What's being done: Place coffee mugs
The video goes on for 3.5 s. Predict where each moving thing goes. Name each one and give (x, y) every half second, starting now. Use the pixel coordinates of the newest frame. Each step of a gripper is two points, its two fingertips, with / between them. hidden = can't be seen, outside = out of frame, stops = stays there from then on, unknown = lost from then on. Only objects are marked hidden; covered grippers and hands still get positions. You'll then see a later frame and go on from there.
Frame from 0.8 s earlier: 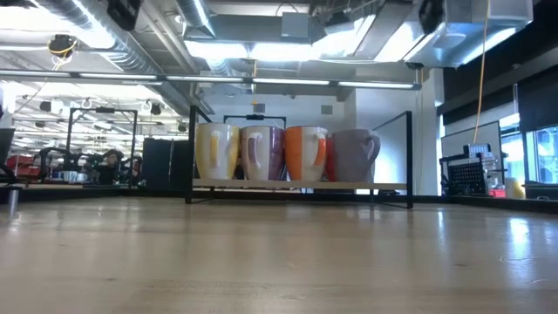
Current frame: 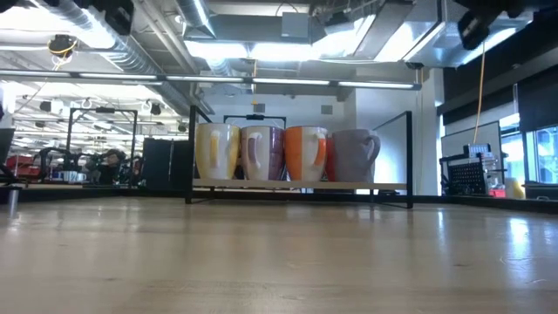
robot's left gripper: outside (152, 17)/(151, 15) (138, 31)/(137, 29) (134, 43)/(133, 42) (129, 47)/(128, 45) (129, 60)/(128, 59) stops
robot's right gripper: outside (469, 2)/(468, 2) (458, 30)/(457, 30) (449, 61)/(449, 61) (457, 67)/(456, 67) stops

